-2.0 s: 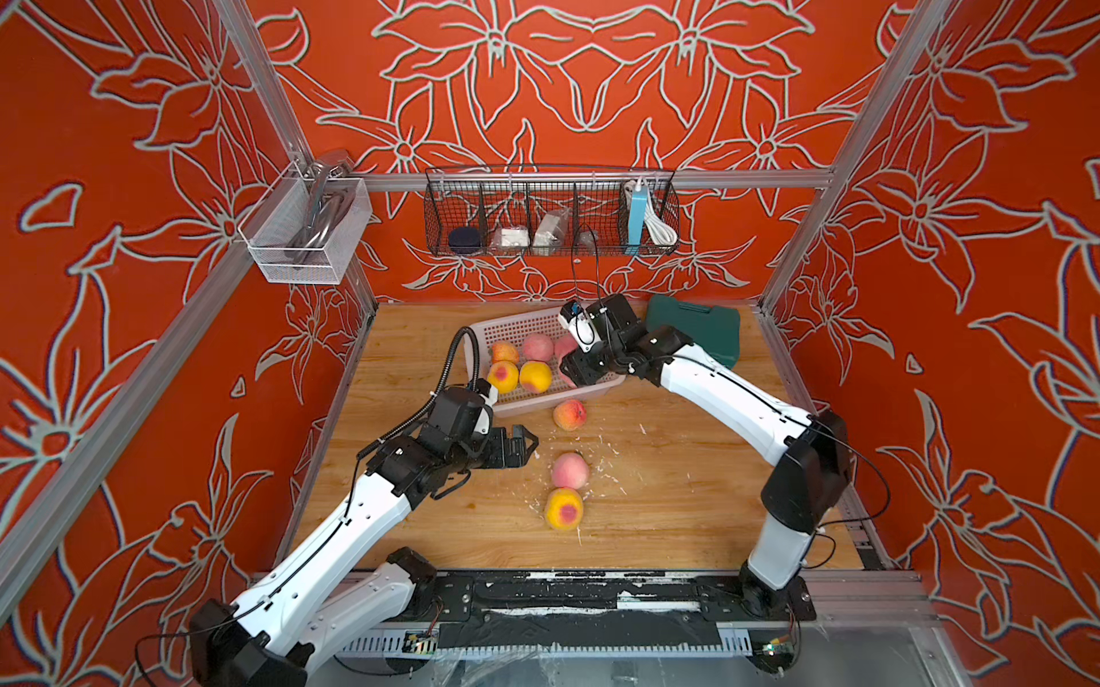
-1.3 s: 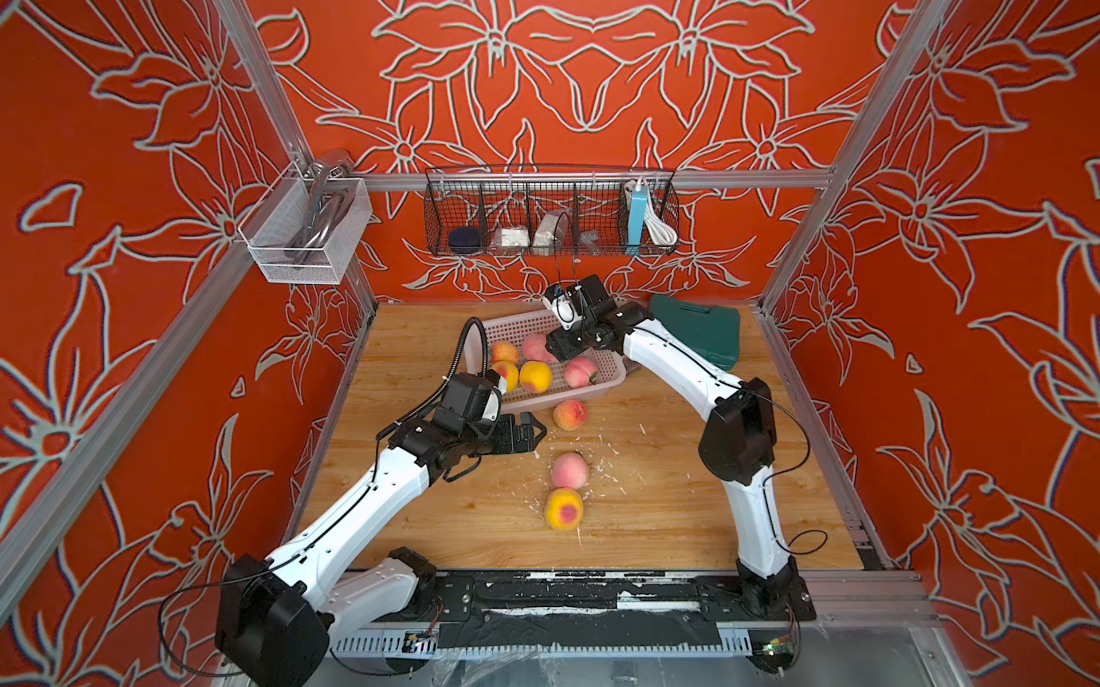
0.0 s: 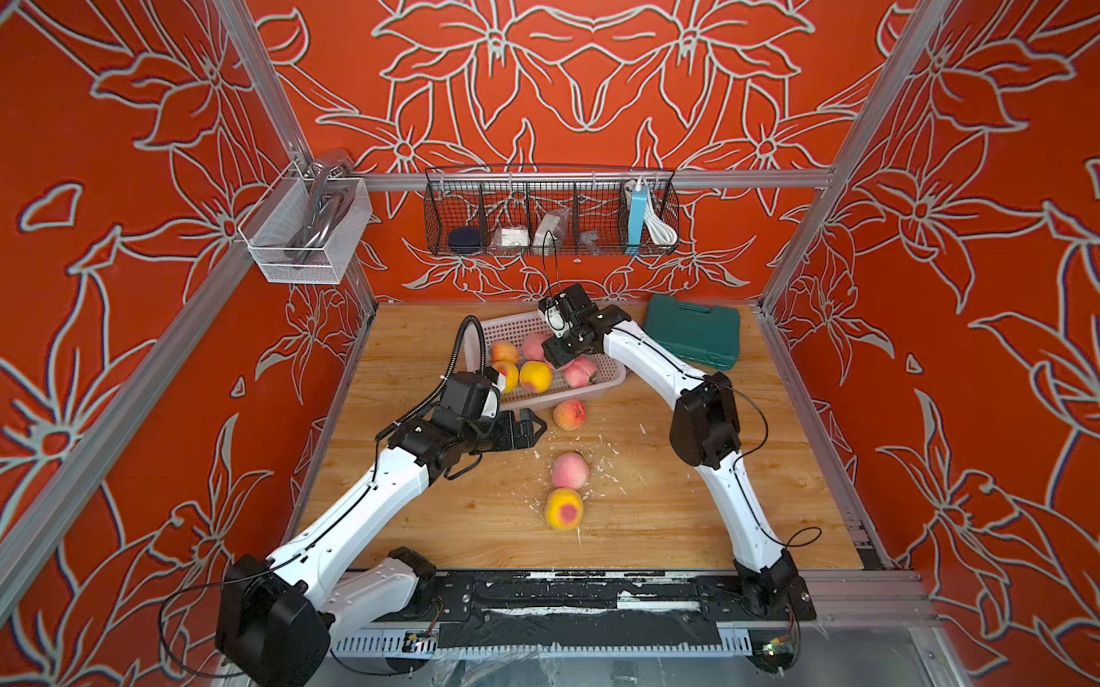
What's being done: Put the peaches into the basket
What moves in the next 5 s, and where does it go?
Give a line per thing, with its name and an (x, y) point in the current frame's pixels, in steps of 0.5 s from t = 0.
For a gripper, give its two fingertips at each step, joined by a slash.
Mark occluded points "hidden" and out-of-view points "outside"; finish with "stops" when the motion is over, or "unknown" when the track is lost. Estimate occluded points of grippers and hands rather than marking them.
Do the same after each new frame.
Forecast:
robot's left gripper: (504, 433)/(542, 427) (504, 435)/(541, 429) (504, 435)/(541, 429) (500, 441)/(538, 435) (502, 459)/(542, 457) (520, 491)/(561, 496) (533, 503)/(574, 508) (538, 505)/(576, 510) (546, 503)/(577, 507) (539, 497)/(568, 501) (523, 450)/(552, 453)
robot's right gripper: (548, 356)/(568, 343) (548, 356)/(568, 343) (547, 357)/(569, 342) (550, 355)/(577, 338) (578, 376)/(609, 358) (612, 442)/(642, 425) (613, 454)/(641, 439) stops

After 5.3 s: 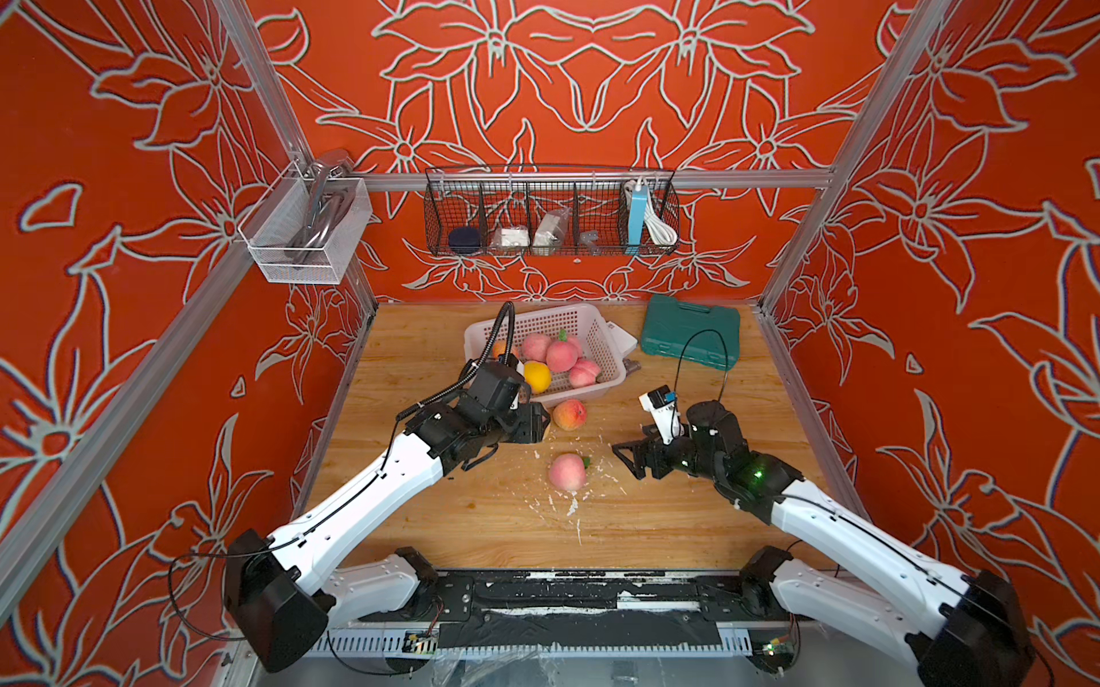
robot's left gripper: (516, 418)/(544, 418) (512, 369)/(540, 366) (515, 335)/(542, 332) (510, 330)/(535, 326) (501, 332)/(527, 328) (502, 336)/(528, 332) (504, 341)/(530, 337) (502, 343)/(534, 338) (498, 346)/(533, 340) (488, 367)/(528, 359) (482, 425)/(524, 421)
robot's right gripper: (613, 448)/(643, 431) (612, 441)/(642, 421) (613, 438)/(643, 415) (606, 423)/(639, 400) (601, 415)/(634, 392) (601, 415)/(634, 392) (601, 415)/(634, 392) (601, 415)/(634, 392) (603, 419)/(636, 396) (601, 438)/(633, 415) (587, 456)/(620, 433)

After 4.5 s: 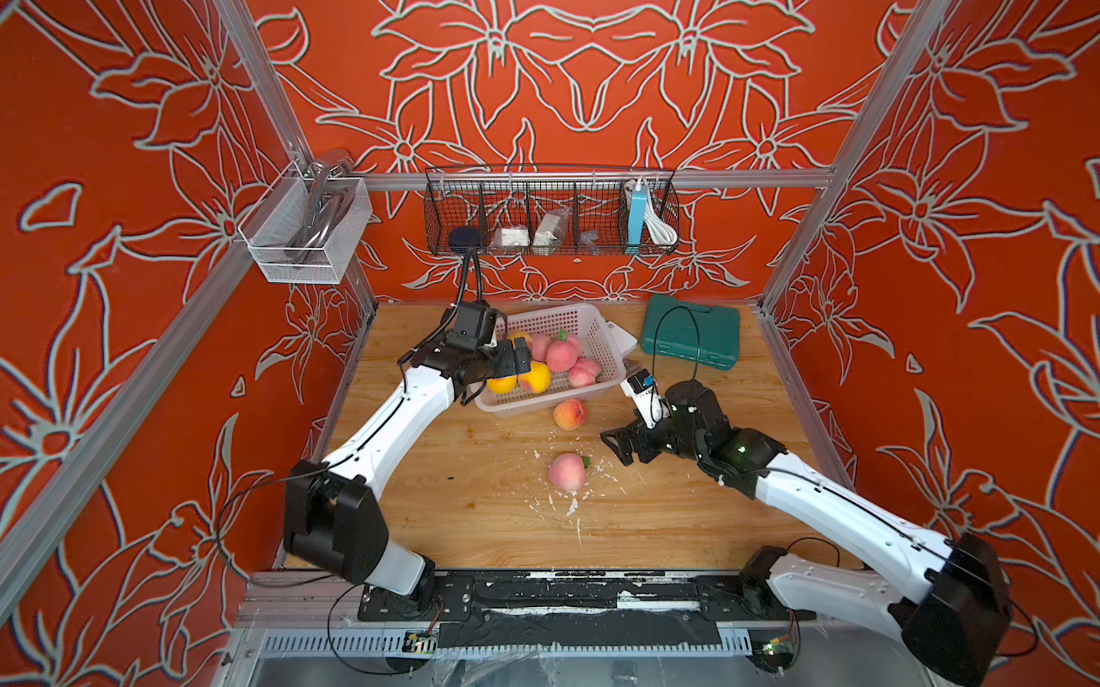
pink peach with leaf: (567, 471) (567, 471) (567, 471) (567, 471) (567, 471) (567, 471) (567, 464) (564, 411) (565, 356) (573, 319) (575, 314)
robot's left gripper: (488, 364)/(528, 356) (483, 422)/(524, 417) (477, 451)/(518, 445) (476, 461)/(516, 454) (477, 462)/(516, 454) (477, 464)/(516, 456) (478, 463)/(517, 456) (479, 459)/(518, 452) (480, 446)/(521, 442) (490, 434)/(530, 432) (497, 429)/(537, 427)
robot's right gripper: (601, 437)/(634, 414) (588, 455)/(621, 432) (573, 461)/(605, 439) (563, 473)/(594, 452) (555, 480)/(585, 458) (553, 485)/(580, 465) (558, 483)/(580, 465) (548, 431)/(572, 409) (548, 366)/(574, 348) (559, 326)/(585, 311) (562, 319)/(588, 306)

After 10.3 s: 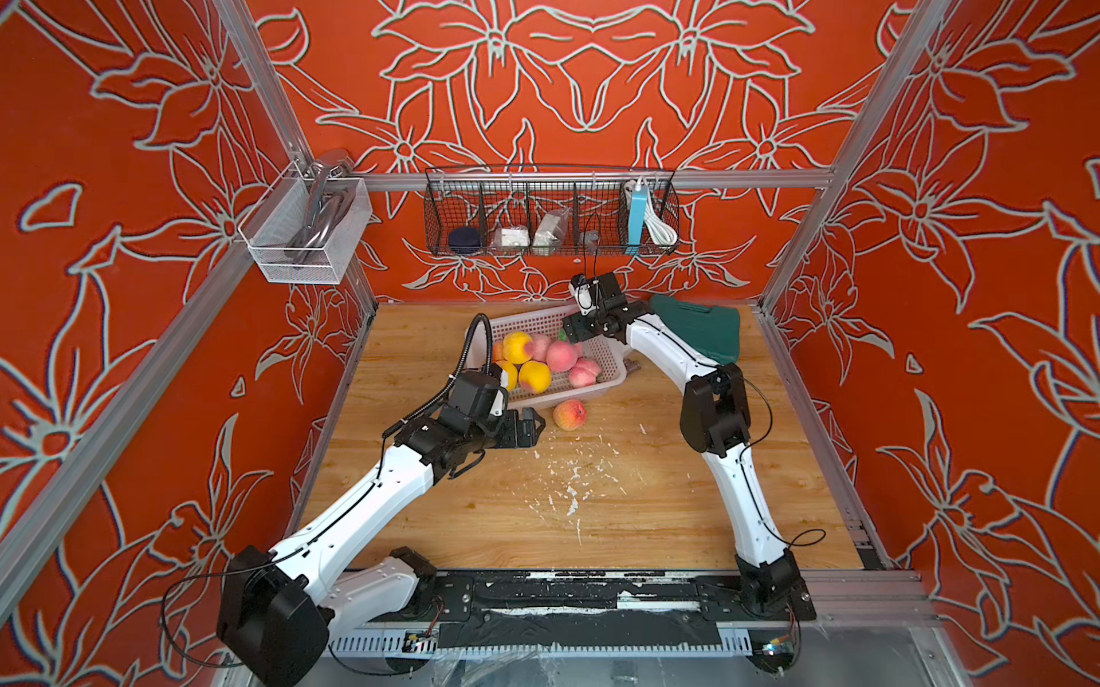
orange-red peach: (571, 414) (571, 414) (571, 414) (571, 414) (571, 414) (571, 414) (571, 414) (571, 414) (573, 420) (581, 436) (576, 416)
robot's left gripper: (502, 426)/(541, 424) (505, 427)/(545, 425) (514, 433)/(555, 432) (534, 433)/(573, 431) (543, 429)/(581, 426) (549, 425)/(583, 419) (558, 423)/(581, 419) (561, 422)/(581, 419) (560, 426)/(580, 423) (566, 444)/(587, 444) (559, 422)/(581, 425)
robot's right gripper: (566, 327)/(594, 316) (570, 328)/(601, 316) (593, 346)/(627, 334) (616, 393)/(651, 384) (626, 414)/(660, 401) (626, 414)/(661, 400) (626, 414)/(661, 400) (626, 413)/(662, 399) (630, 410)/(667, 396) stops

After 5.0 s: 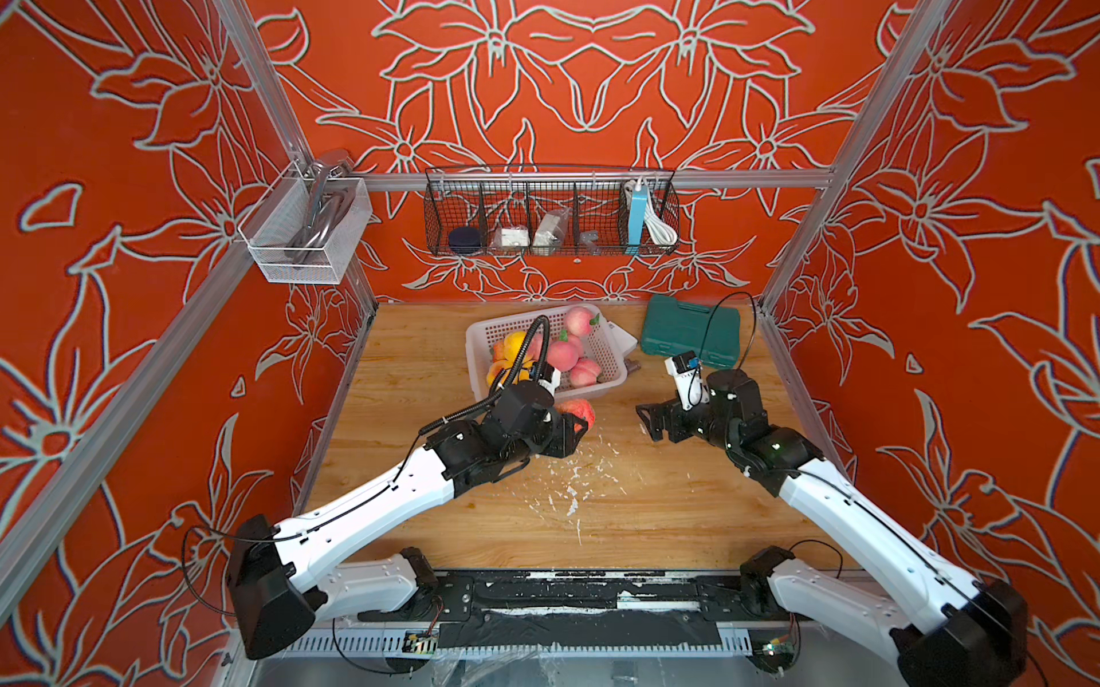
orange-red peach: (576, 416) (538, 364) (527, 361) (519, 359) hidden hidden hidden hidden hidden hidden hidden
robot's left gripper: (559, 422)/(581, 425) (525, 374)/(548, 374) (515, 364)/(536, 362) (510, 368)/(531, 367) (507, 377)/(527, 376) (506, 385)/(526, 384) (505, 392)/(525, 391) stops

